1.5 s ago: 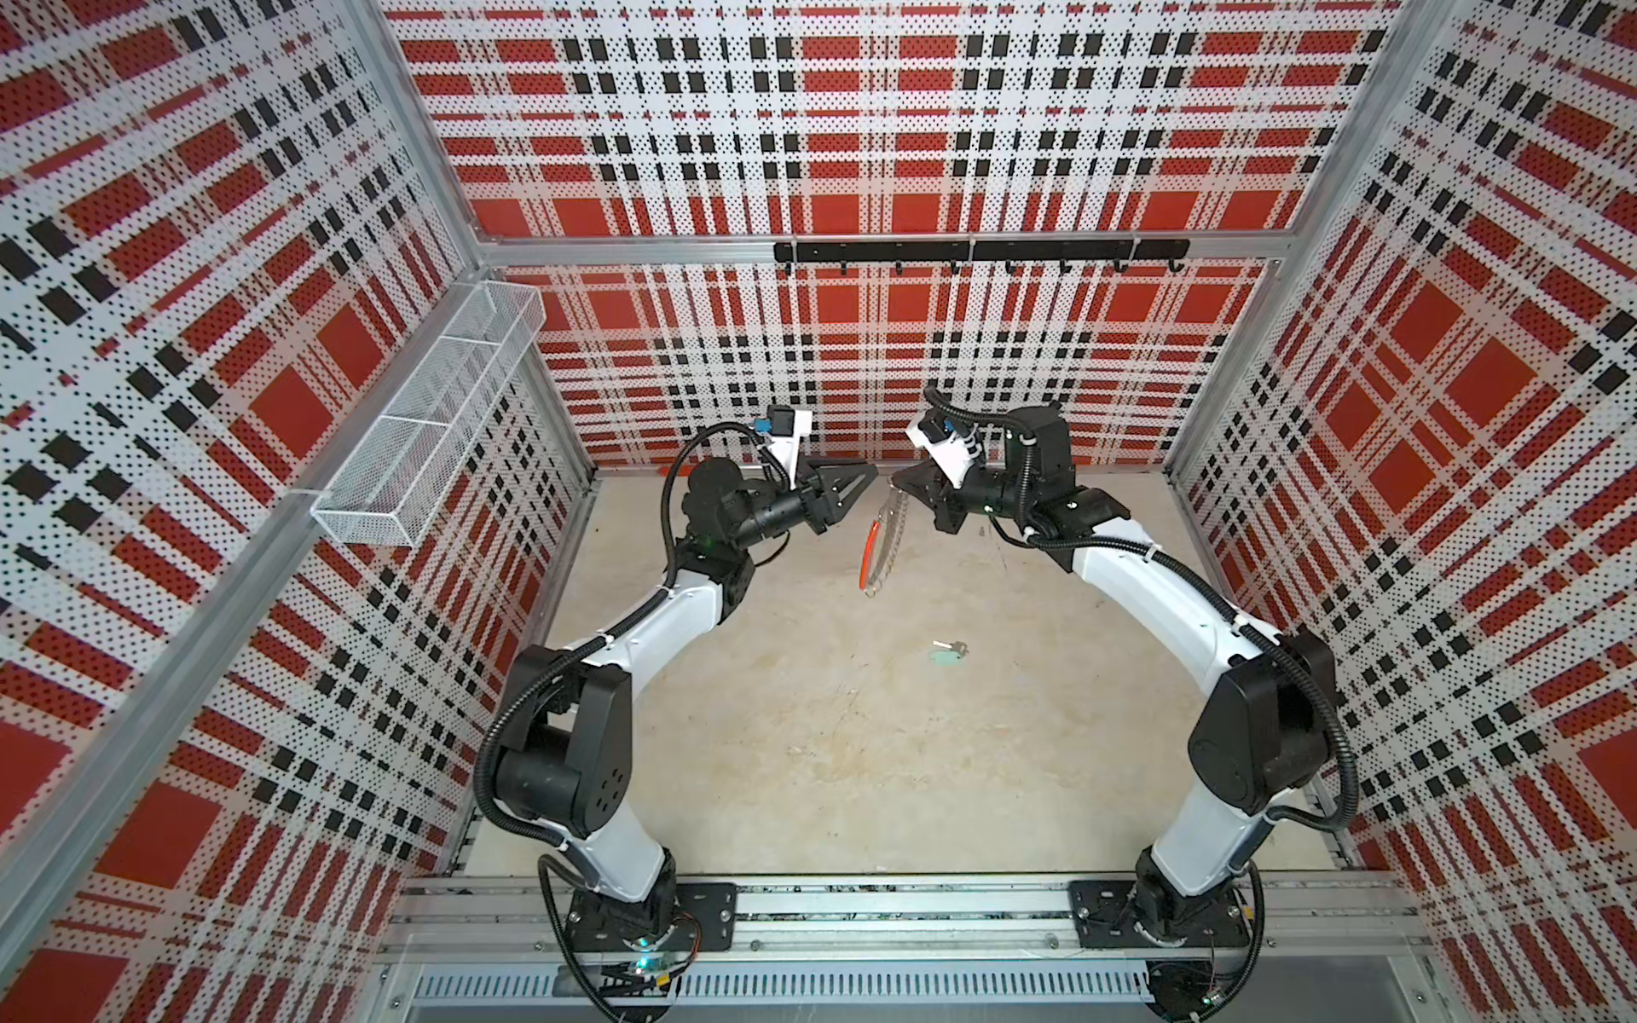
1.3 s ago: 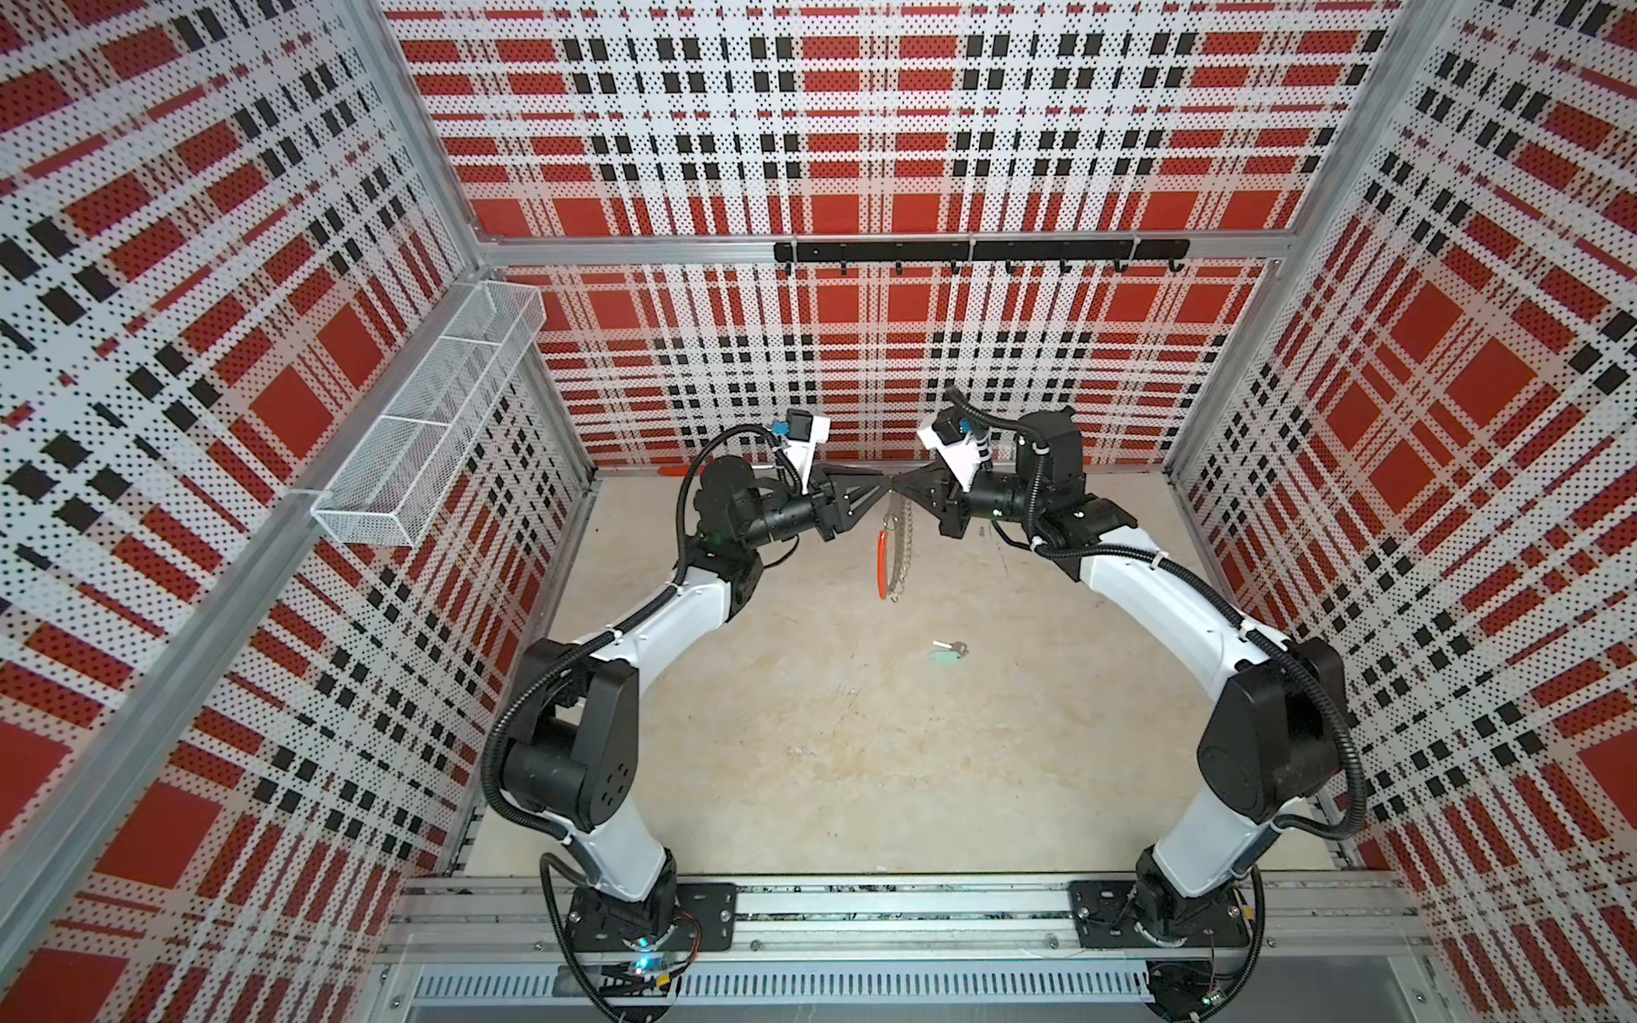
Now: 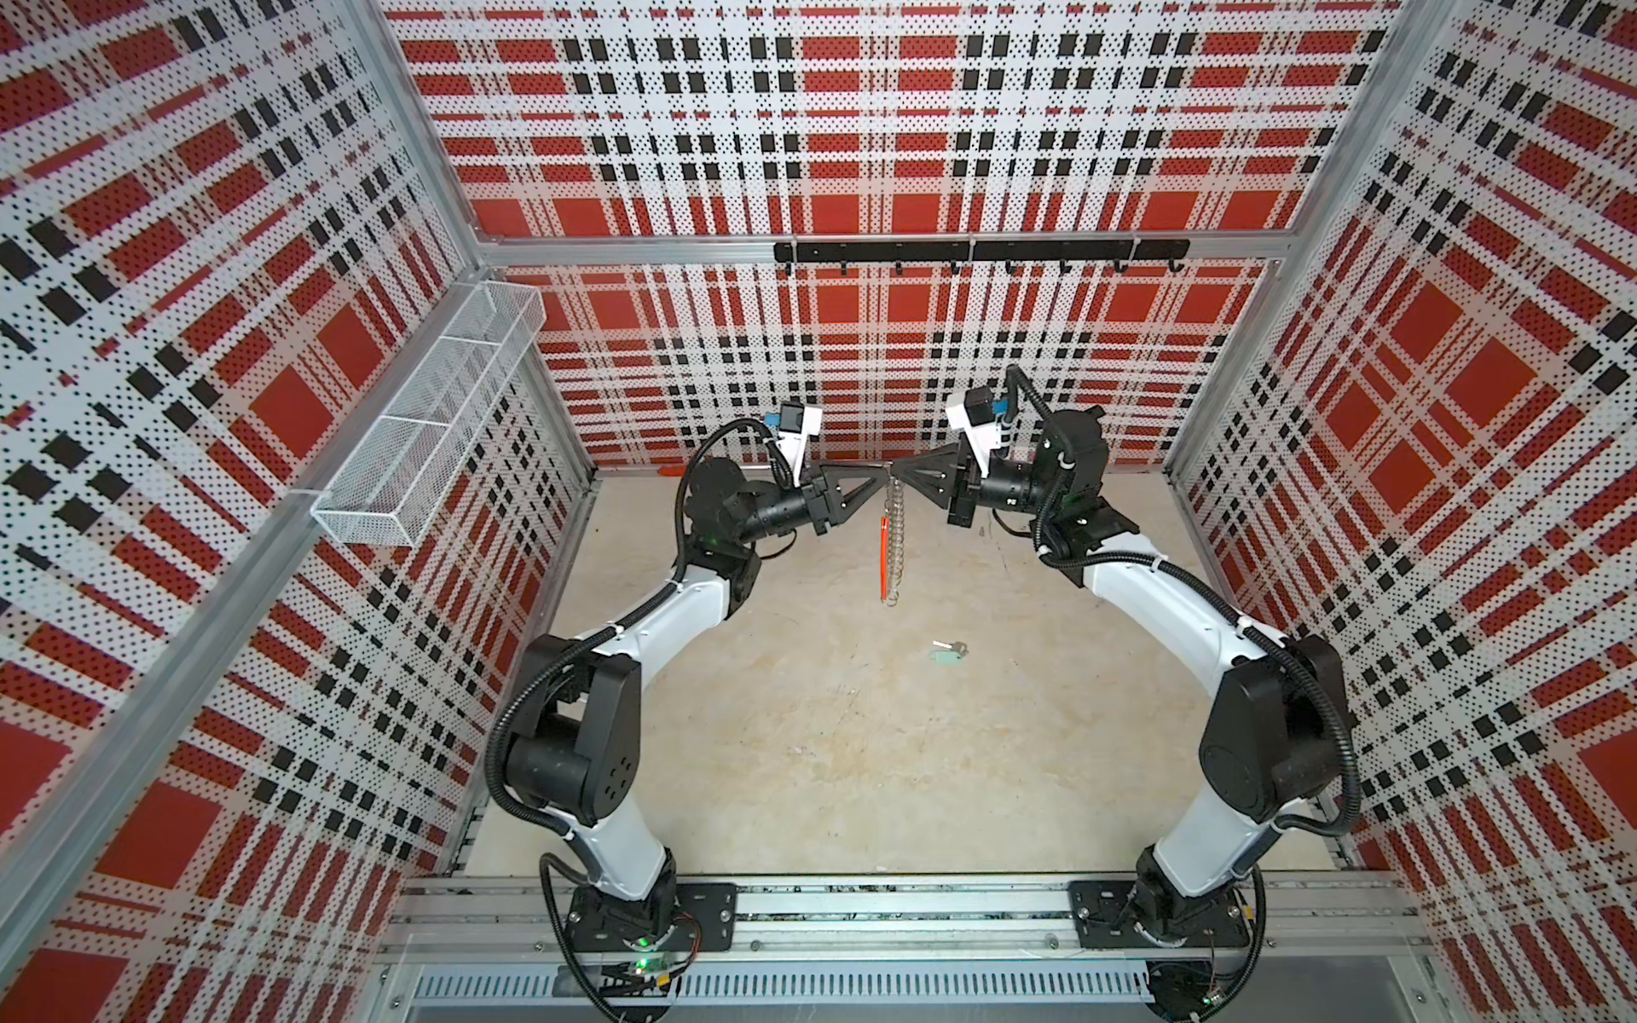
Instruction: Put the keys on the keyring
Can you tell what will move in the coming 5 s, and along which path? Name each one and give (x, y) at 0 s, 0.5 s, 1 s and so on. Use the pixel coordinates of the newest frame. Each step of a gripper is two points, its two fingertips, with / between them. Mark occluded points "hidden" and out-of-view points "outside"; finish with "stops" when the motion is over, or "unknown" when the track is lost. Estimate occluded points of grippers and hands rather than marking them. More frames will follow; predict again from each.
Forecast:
small key with pale green head: (949, 650) (949, 650) (949, 650) (949, 650) (949, 650) (949, 650) (949, 650) (949, 650) (949, 650) (948, 595) (947, 512)
robot's left gripper: (884, 472)/(887, 476) (888, 468)/(891, 473) (891, 470)/(891, 471) (888, 470)/(888, 471) (891, 470)/(891, 470) (893, 491)/(893, 491) (880, 513)/(880, 513) (881, 512)/(882, 513) (886, 516)/(887, 516) (895, 506)/(896, 506) (896, 497)/(896, 497)
robot's right gripper: (893, 468)/(893, 467) (893, 467)/(893, 466) (893, 466)/(893, 465) (892, 479)/(896, 471) (925, 459)/(932, 445) (966, 581)/(981, 579) (960, 658)/(974, 664) (958, 654)/(970, 661) (964, 652)/(965, 653) (978, 596)/(980, 596) (962, 482)/(963, 481)

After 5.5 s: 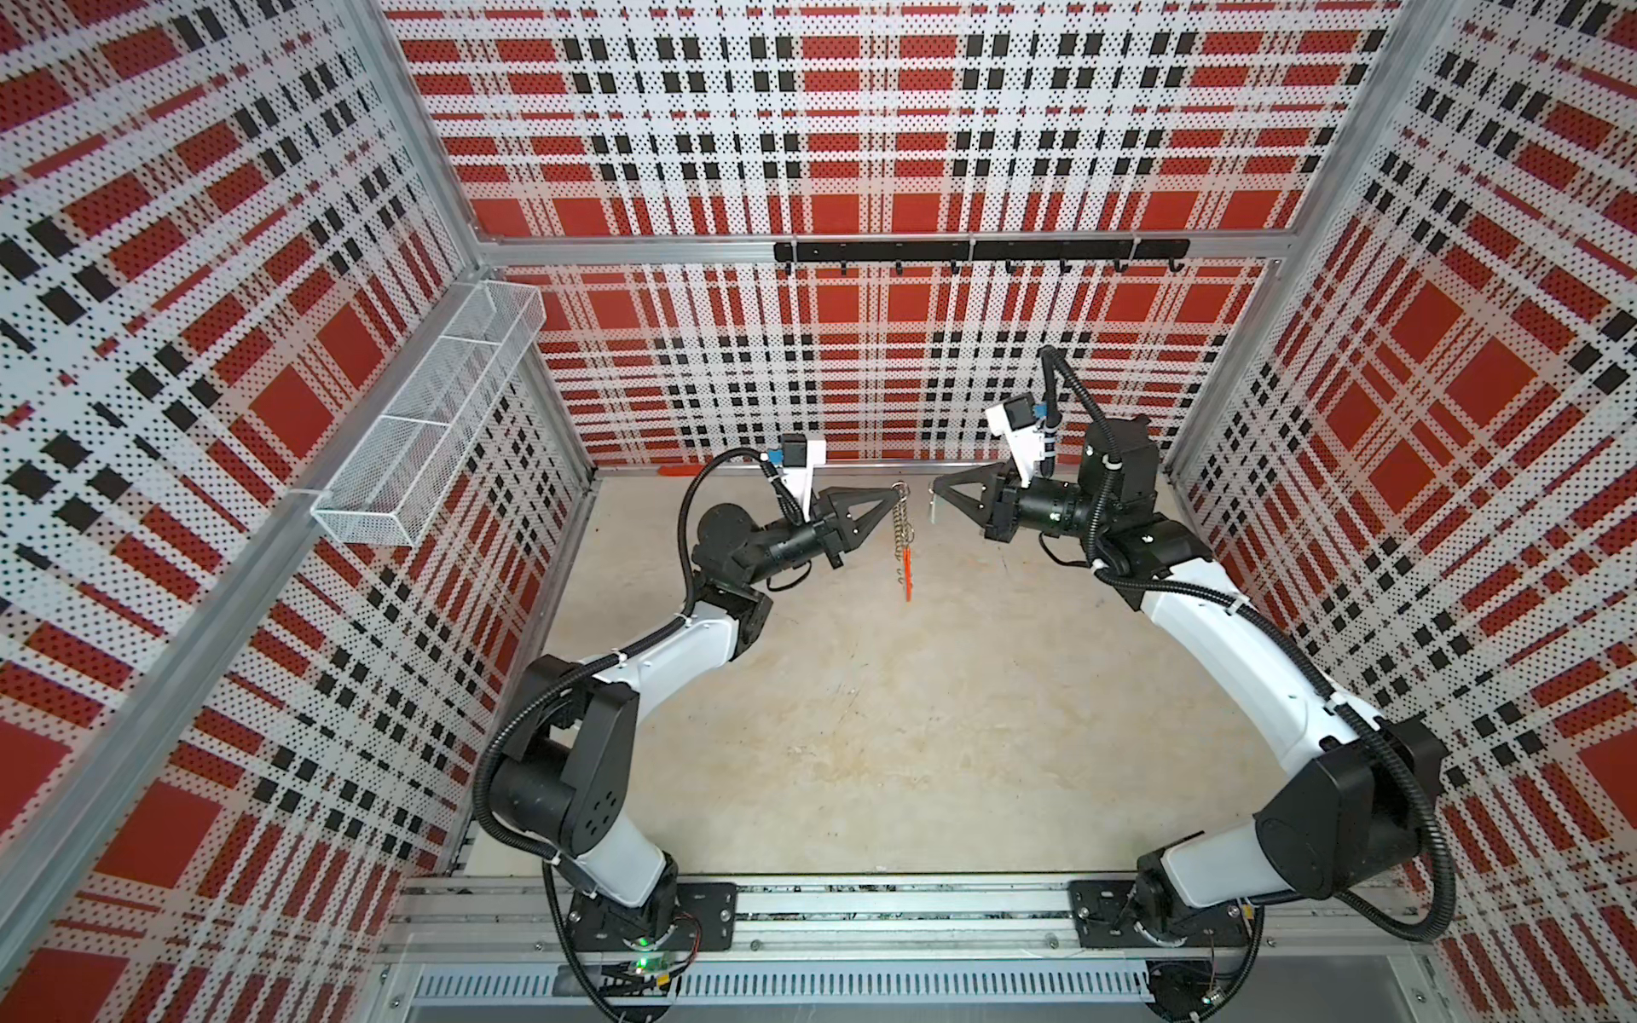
robot's right gripper: (934, 487)/(934, 486) (914, 490)/(914, 489) (914, 485)/(914, 484) (913, 486)/(914, 485) (906, 484)/(907, 483) (899, 488)/(900, 488) (900, 491)/(900, 491) (901, 508)/(902, 508) (914, 475)/(915, 474) stops

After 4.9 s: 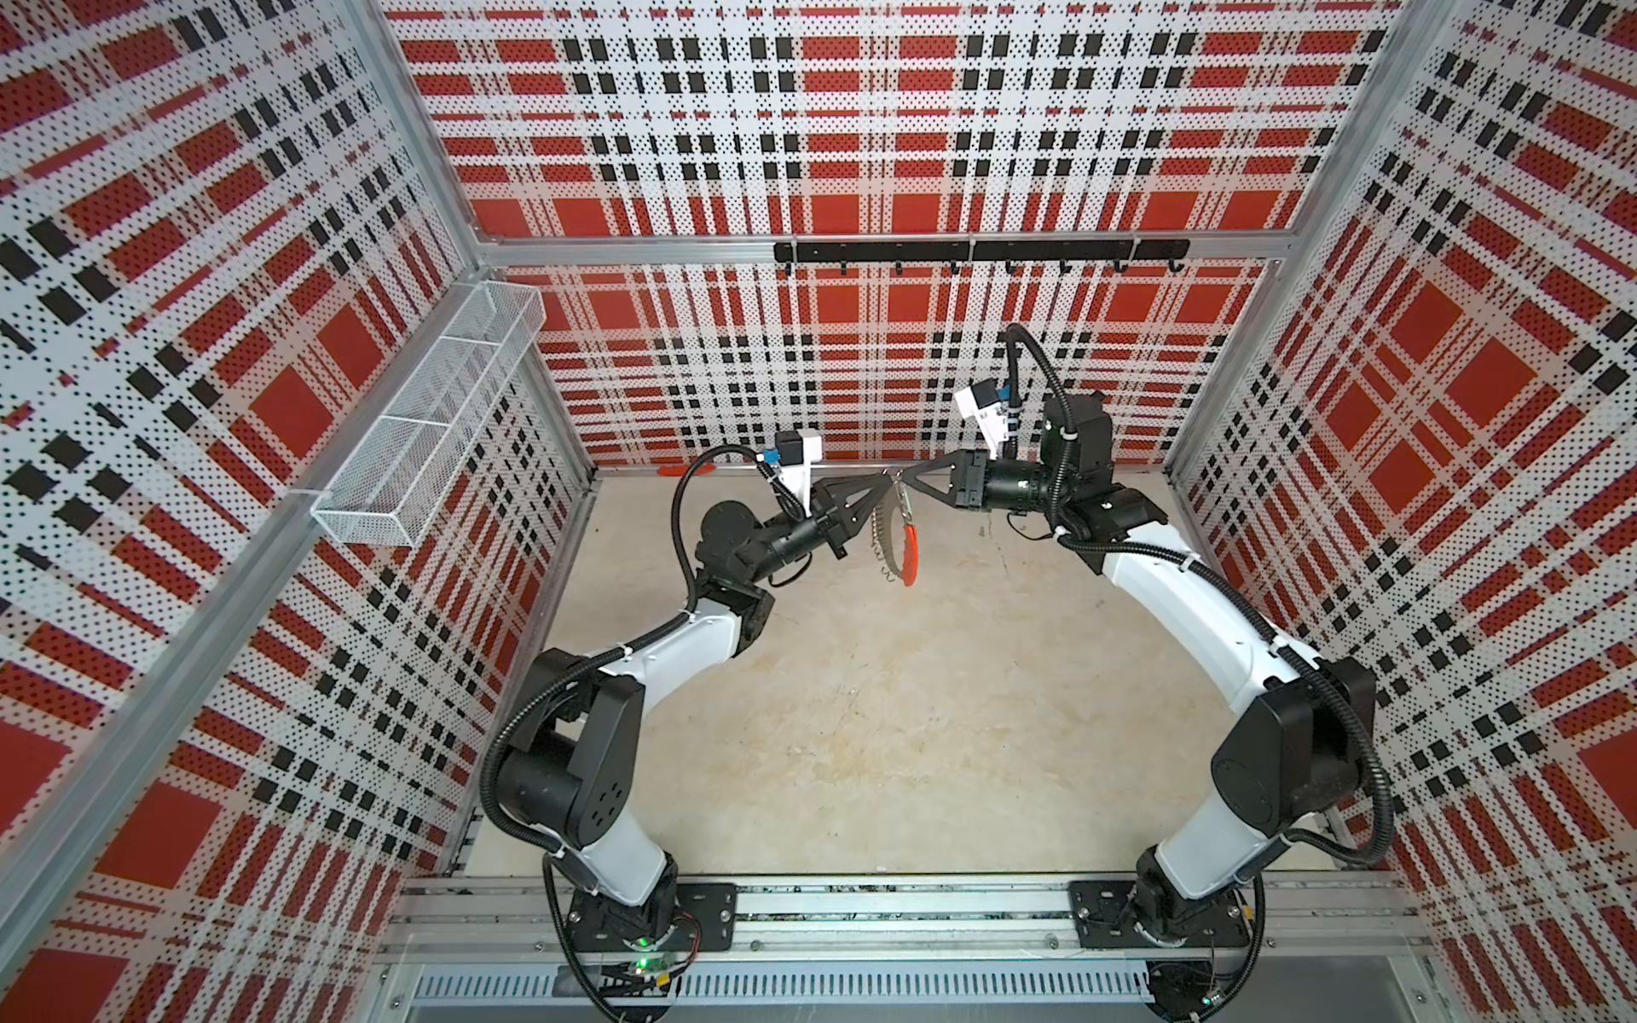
small key with pale green head: (905, 501) (905, 506) (910, 503) (914, 500) (914, 499) (913, 499) (915, 501) (910, 499) (918, 507) (913, 524) (921, 532)
robot's left gripper: (890, 481)/(890, 481) (890, 482)/(891, 482) (892, 478)/(892, 478) (896, 472)/(896, 472) (895, 472)/(895, 472) (896, 472)/(896, 472) (896, 472)/(896, 472) (896, 470)/(896, 470) (891, 475)/(900, 485) (882, 498)/(894, 521) (903, 499)/(908, 517)
robot's right gripper: (906, 475)/(907, 475) (903, 487)/(903, 488) (921, 482)/(924, 488) (912, 463)/(920, 456) (921, 463)/(927, 456) (920, 465)/(922, 458) (908, 474)/(909, 471) (906, 470)/(907, 469) (911, 479)/(912, 478) (920, 502)/(921, 500) (919, 514)/(920, 513)

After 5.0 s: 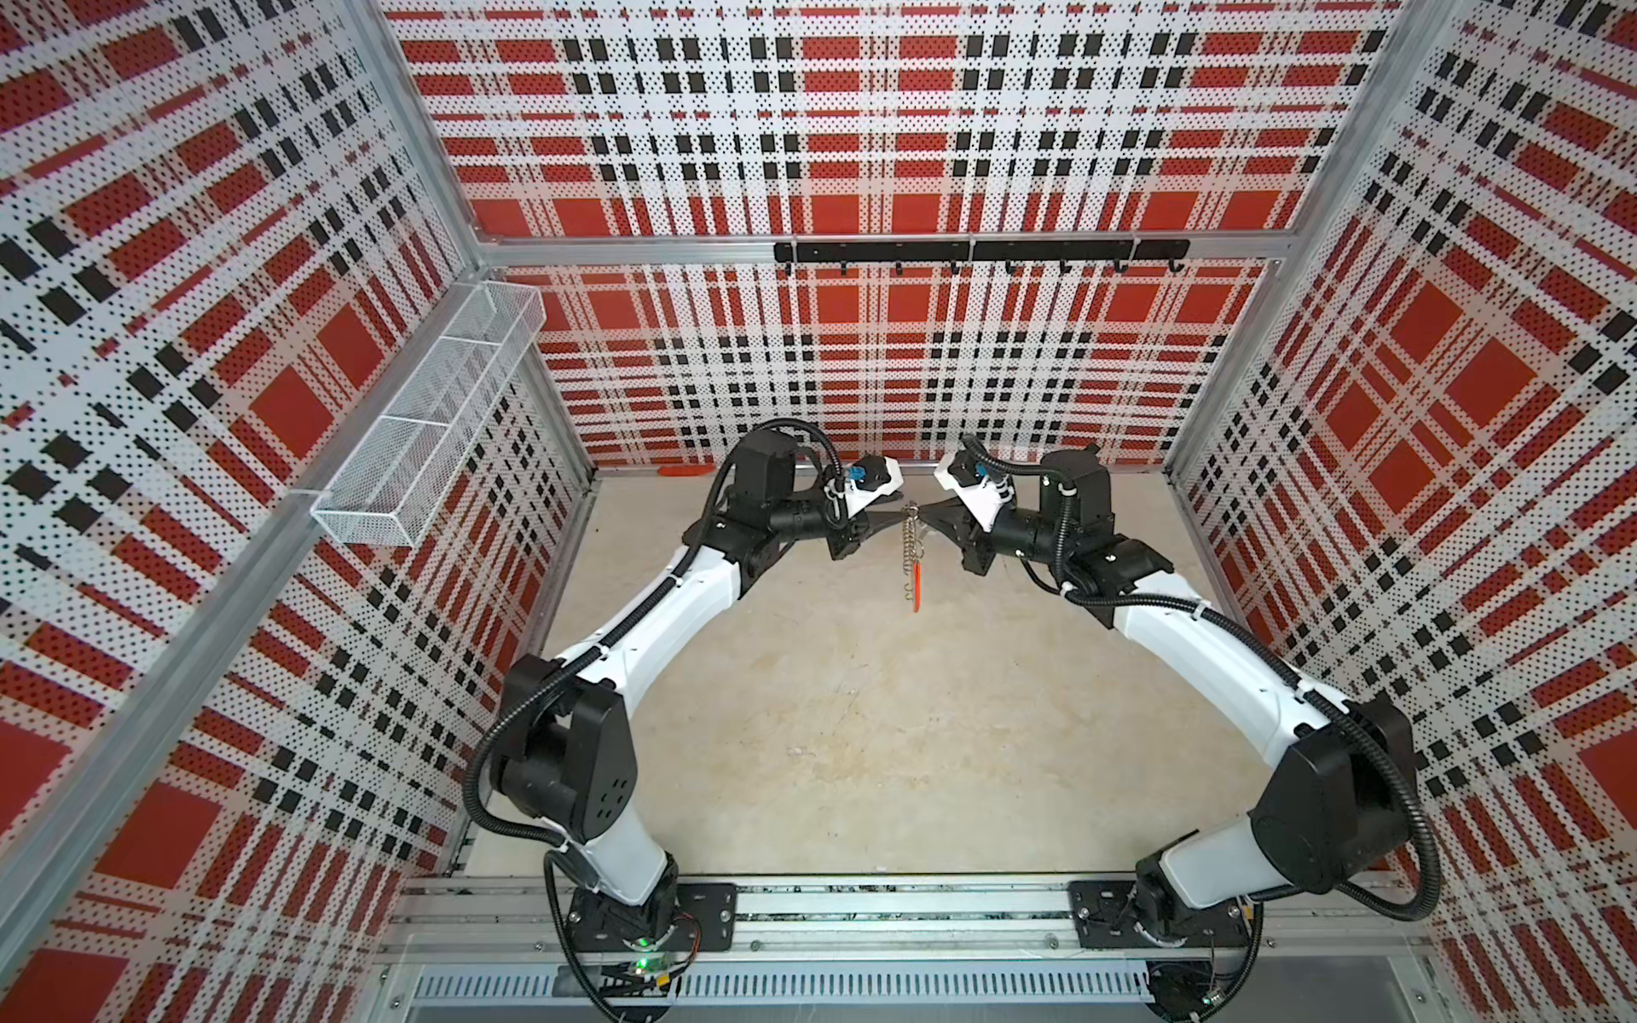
robot's left gripper: (903, 499)/(908, 517) (914, 509)/(914, 510) (917, 524)/(917, 525) (917, 503)/(918, 504) (918, 490)/(918, 491) (921, 492)/(921, 493) (920, 493)/(920, 494) (928, 498)/(929, 498) (928, 495)/(928, 495) (924, 488)/(924, 489) (918, 483)/(918, 483)
robot's right gripper: (919, 514)/(920, 513) (921, 513)/(921, 512) (927, 521)/(939, 505) (951, 499)/(959, 491) (938, 500)/(939, 494) (935, 491)/(935, 490) (942, 490)/(942, 490) (941, 507)/(941, 507) (962, 492)/(964, 486) (939, 482)/(940, 471) (932, 484)/(933, 476)

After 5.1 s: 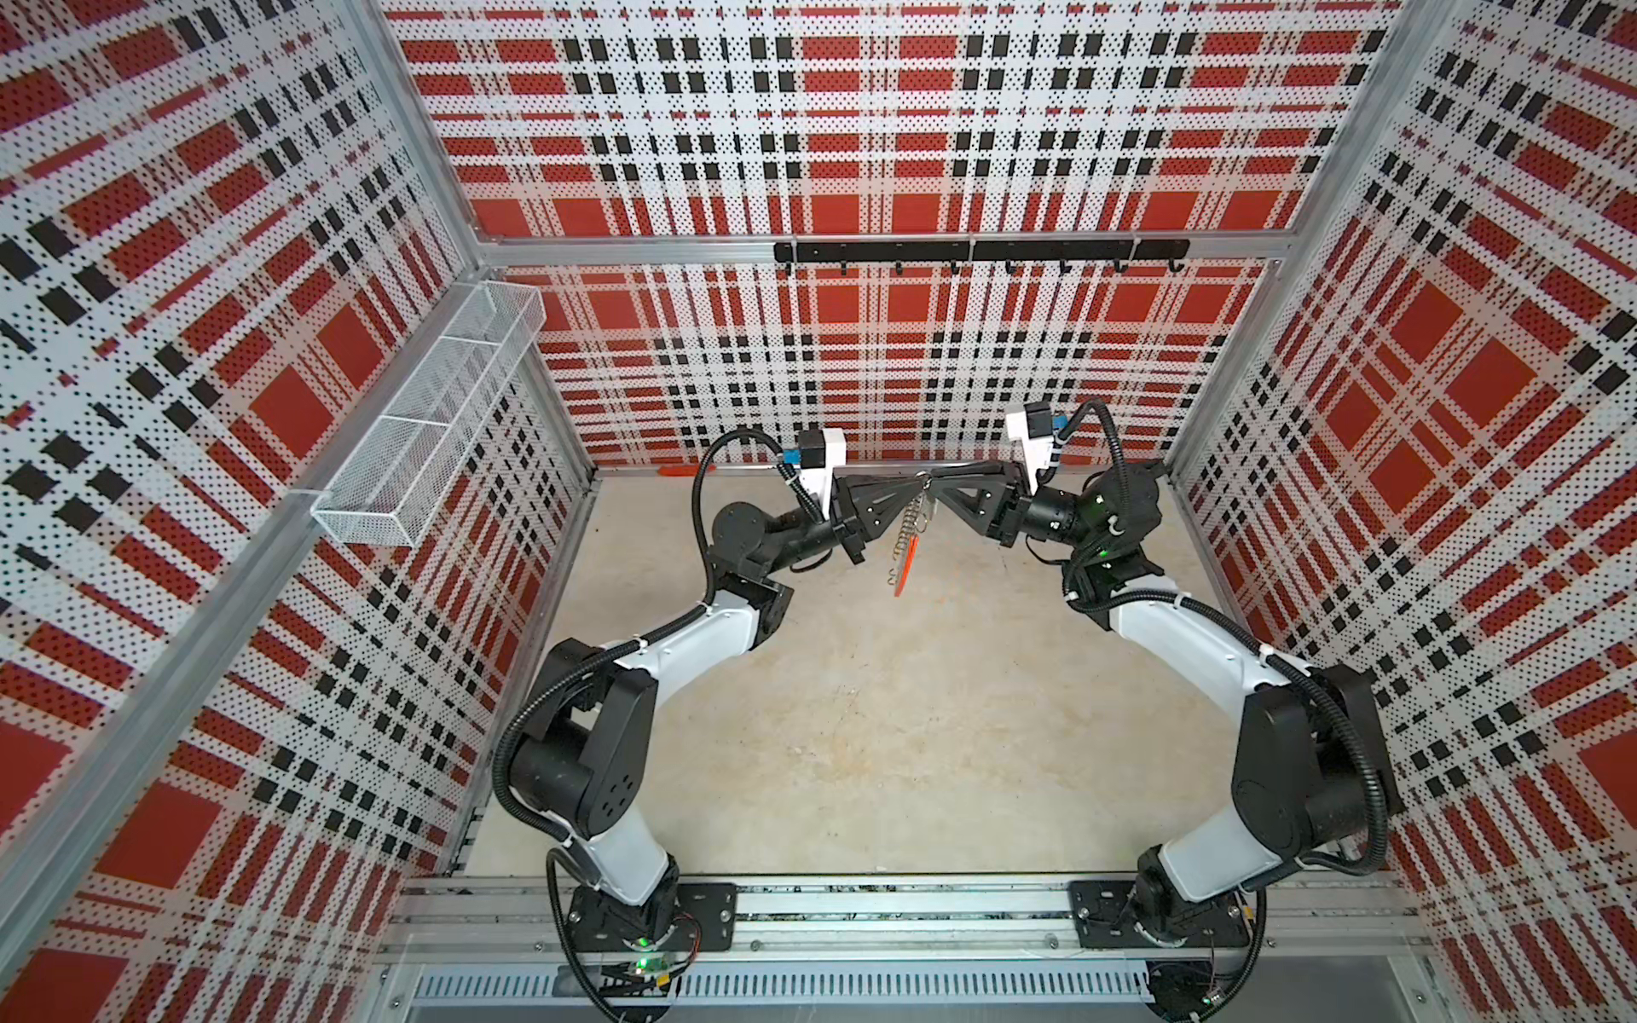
large metal keyring with red handle: (908, 540) (908, 542) (900, 546) (919, 551) (909, 563) (913, 566) (911, 573) (914, 580) (914, 565) stops
small key with pale green head: (926, 506) (926, 506) (924, 512) (930, 522) (927, 537) (930, 543) (929, 546) (929, 546) (928, 531) (927, 521) (925, 517)
robot's left gripper: (918, 483)/(919, 483) (919, 484)/(919, 484) (917, 487)/(917, 488) (903, 506)/(912, 526) (913, 498)/(918, 525) (918, 509)/(920, 524) (921, 521)/(921, 522) (918, 544)/(918, 545) (914, 497)/(915, 498) stops
robot's right gripper: (931, 485)/(931, 477) (925, 484)/(925, 481) (926, 488)/(926, 487) (930, 503)/(931, 502) (928, 516)/(929, 515) (924, 525)/(925, 524) (925, 527)/(925, 526) (943, 514)/(955, 500) (939, 509)/(943, 497) (933, 498)/(935, 485) (933, 487)/(933, 486)

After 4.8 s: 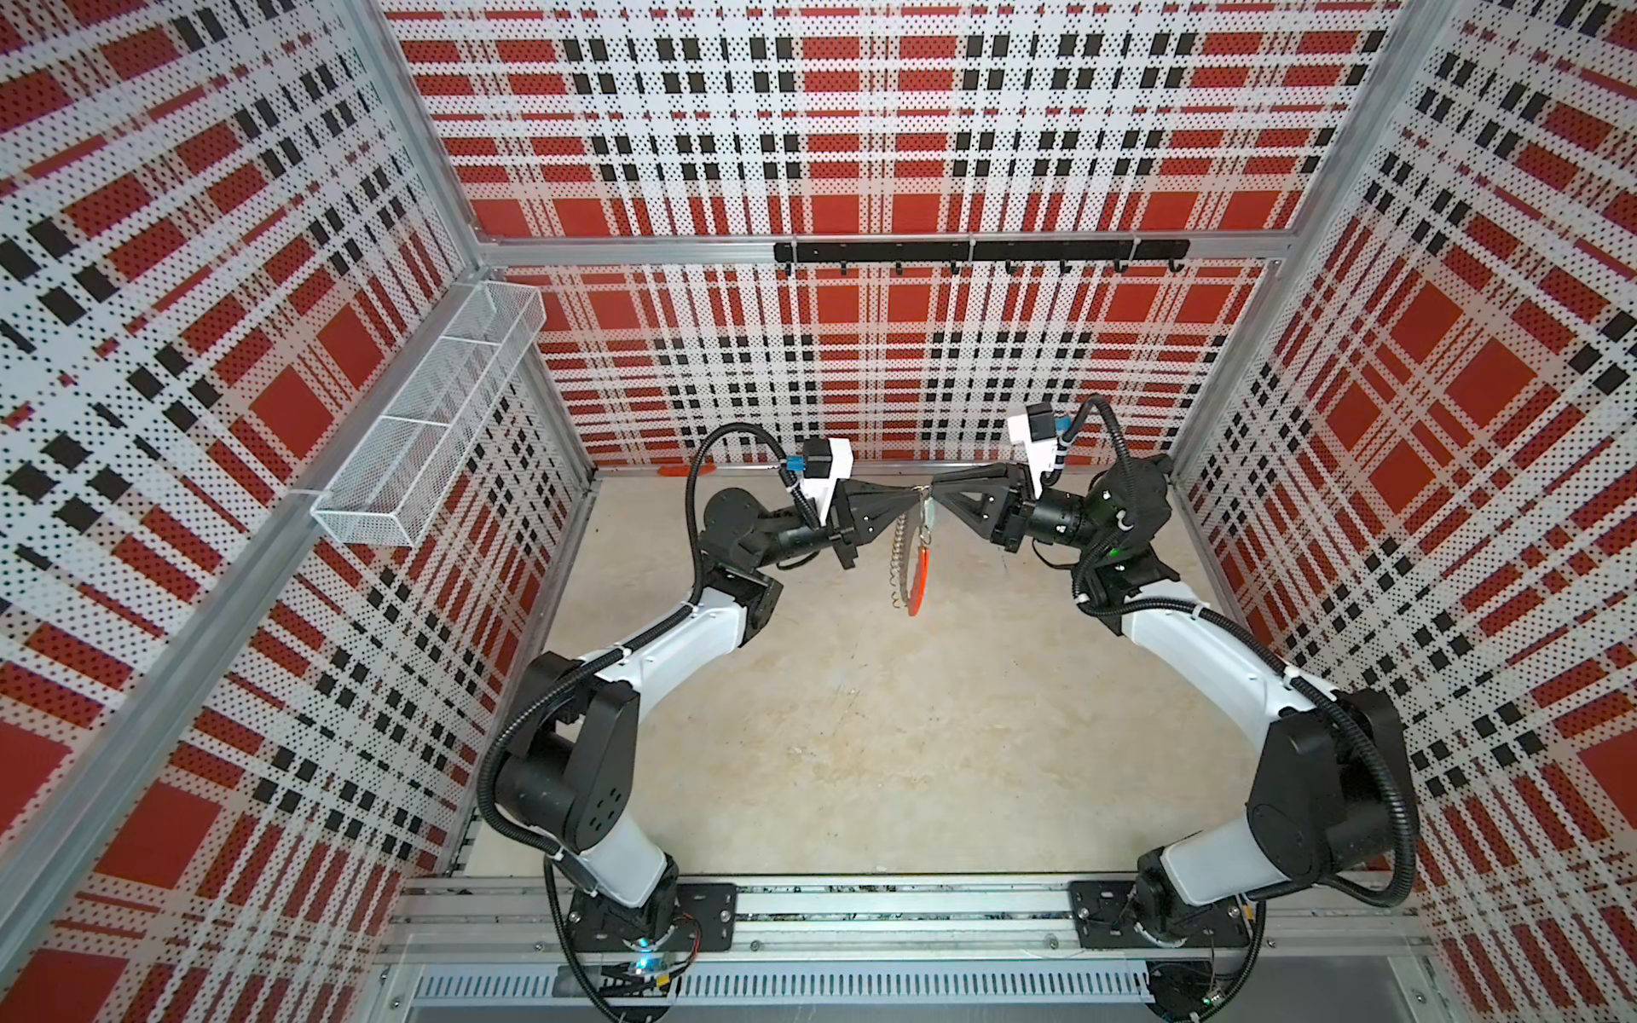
large metal keyring with red handle: (911, 555) (907, 551) (899, 550) (899, 557) (900, 563) (898, 563) (898, 560) (918, 568) stops
small key with pale green head: (926, 517) (924, 517) (930, 519) (930, 522) (927, 525) (923, 527) (919, 529) (934, 545) (940, 557) (936, 557) (935, 541)
robot's left gripper: (914, 493)/(915, 494) (913, 491)/(913, 491) (921, 489)/(921, 489) (917, 500)/(917, 501) (913, 500)/(914, 500) (914, 504)/(914, 505) (912, 505)/(913, 507) (903, 513)/(909, 534) (930, 531)/(932, 543) (927, 543)/(927, 545) (917, 543)/(918, 544)
robot's right gripper: (933, 489)/(934, 482) (929, 490)/(930, 489) (911, 510)/(911, 509) (960, 489)/(969, 482) (933, 507)/(938, 495) (924, 501)/(928, 491) (918, 502)/(919, 501) (935, 515)/(936, 514) (935, 535)/(936, 534) (928, 546)/(929, 544) (949, 524)/(977, 497)

